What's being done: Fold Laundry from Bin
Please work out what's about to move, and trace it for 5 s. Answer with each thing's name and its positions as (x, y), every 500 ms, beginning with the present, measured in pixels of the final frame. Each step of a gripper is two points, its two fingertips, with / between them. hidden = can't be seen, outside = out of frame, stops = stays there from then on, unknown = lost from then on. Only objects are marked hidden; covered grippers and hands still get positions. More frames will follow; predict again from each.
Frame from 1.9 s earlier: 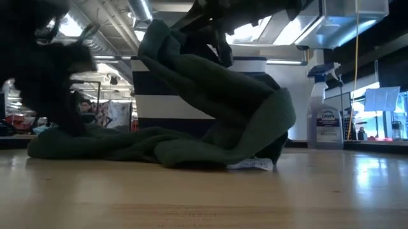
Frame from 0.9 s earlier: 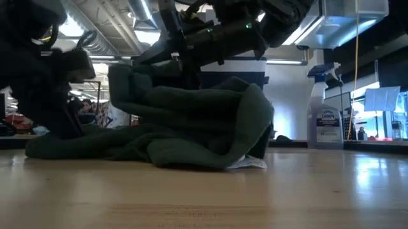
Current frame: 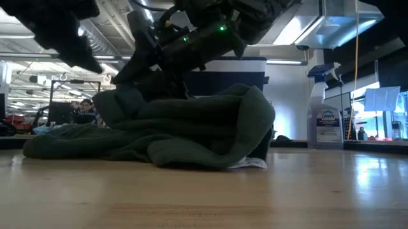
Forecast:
green garment: (169, 132) (169, 132) (163, 135) (163, 135) (163, 136) (159, 131) (154, 126) (146, 123) (124, 132) (124, 134) (122, 143)
robot's left gripper: (102, 71)/(99, 66) (109, 113)/(108, 112) (88, 149)/(87, 151) (120, 60)/(119, 57) (164, 96)/(165, 93) (164, 117)/(164, 116) (159, 92)/(159, 92) (72, 89)/(71, 89) (77, 109)/(74, 109) (106, 54)/(100, 51) (81, 138)/(76, 137)
robot's right gripper: (115, 77)/(127, 88) (113, 72)/(125, 83) (117, 39)/(126, 55) (215, 101)/(221, 99) (221, 101)/(227, 100) (217, 97)/(224, 97) (219, 101)/(225, 101) (219, 110)/(226, 109) (220, 112)/(227, 112) (193, 76)/(201, 81) (170, 137)/(177, 138)

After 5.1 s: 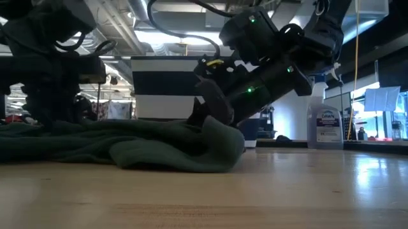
green garment: (121, 145) (126, 143) (126, 143) (215, 146) (292, 145) (316, 145) (358, 146) (360, 145) (360, 144) (360, 144) (363, 143)
robot's left gripper: (76, 146)/(72, 145) (92, 69)/(86, 65) (67, 108)/(62, 106) (68, 109)/(64, 108) (101, 93)/(98, 92) (111, 113)/(109, 113) (110, 122)/(108, 123) stops
robot's right gripper: (172, 141)/(178, 142) (175, 57)/(181, 65) (128, 117)/(137, 118) (205, 151)/(204, 144) (284, 89)/(276, 84) (292, 117)/(298, 118) (367, 145)/(353, 138) (345, 107)/(345, 103) (329, 145)/(334, 142) (328, 125)/(321, 121) (330, 145)/(333, 140)

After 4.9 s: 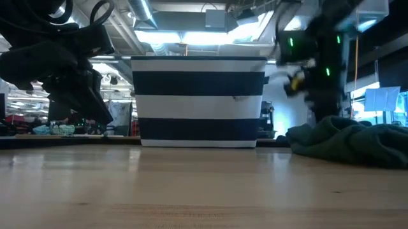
black garment: hidden hidden hidden hidden hidden hidden (187, 46) (159, 27) (82, 18) (95, 60) (108, 103)
robot's left gripper: (111, 121)/(108, 122) (125, 110)/(123, 111) outside (183, 32)/(188, 32) (177, 83)/(182, 84) (183, 70)/(183, 70) outside outside outside outside outside
robot's right gripper: (322, 137)/(324, 134) (309, 109)/(313, 107) (246, 32)/(249, 38) (235, 39)/(238, 41) (244, 53)/(246, 56) (246, 58)/(248, 60) (247, 58)/(248, 60) (246, 57)/(248, 59) (246, 58)/(248, 59) (247, 59)/(249, 60) (252, 70)/(255, 72)

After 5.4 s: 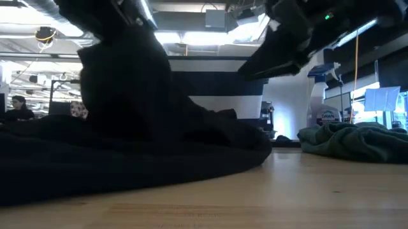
black garment: (118, 137) (116, 138) (115, 140) (115, 141) (115, 141) (115, 141) (123, 137) (138, 129) (147, 123) (149, 122) (154, 117)
robot's left gripper: (140, 48)/(139, 47) (154, 53)/(145, 45) (126, 38)/(120, 34) (101, 103)/(100, 106) (112, 123)/(111, 125) (122, 122)/(122, 122) outside outside outside outside outside
robot's right gripper: (235, 70)/(240, 75) (230, 87)/(233, 93) (230, 87)/(233, 92) (230, 87)/(233, 93) (230, 87)/(233, 93) (230, 88)/(234, 93) (208, 27)/(214, 33) (233, 69)/(235, 70) (244, 79)/(244, 80) (247, 91)/(247, 91) outside

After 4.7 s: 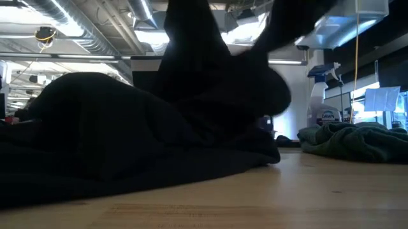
black garment: (150, 121) (161, 113) (223, 108) (266, 113) (246, 126) (249, 138) (250, 140) (250, 140) (251, 140) (268, 127) (273, 126)
robot's left gripper: outside outside outside (192, 36)/(192, 36) (183, 45)/(182, 45) (164, 30)/(162, 27) (105, 107)/(101, 107) (102, 116)/(99, 116) (112, 111)/(110, 111) (128, 107)/(130, 104) (152, 120)/(152, 113)
robot's right gripper: (245, 48)/(245, 49) outside outside outside (163, 32)/(166, 34) (216, 43)/(211, 40) (184, 80)/(189, 78) (177, 125)/(182, 123) (195, 96)/(195, 95) (279, 26)/(279, 26) (309, 36)/(310, 36)

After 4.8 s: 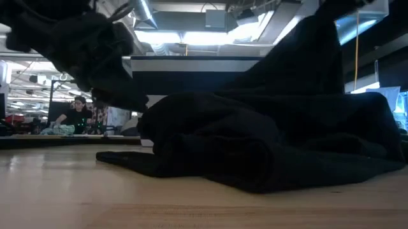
black garment: (273, 126) (274, 126) (275, 127) (266, 111) (229, 102) (236, 100) (239, 88) (230, 66) (219, 73) (219, 76) (205, 67)
robot's left gripper: (146, 109)/(146, 101) (159, 140)/(158, 133) (180, 130)/(179, 130) (159, 14)/(159, 14) outside (143, 14)/(143, 14) outside outside outside outside outside
robot's right gripper: (303, 25)/(304, 25) (309, 40)/(310, 40) (309, 39)/(309, 39) outside outside outside outside outside outside outside outside

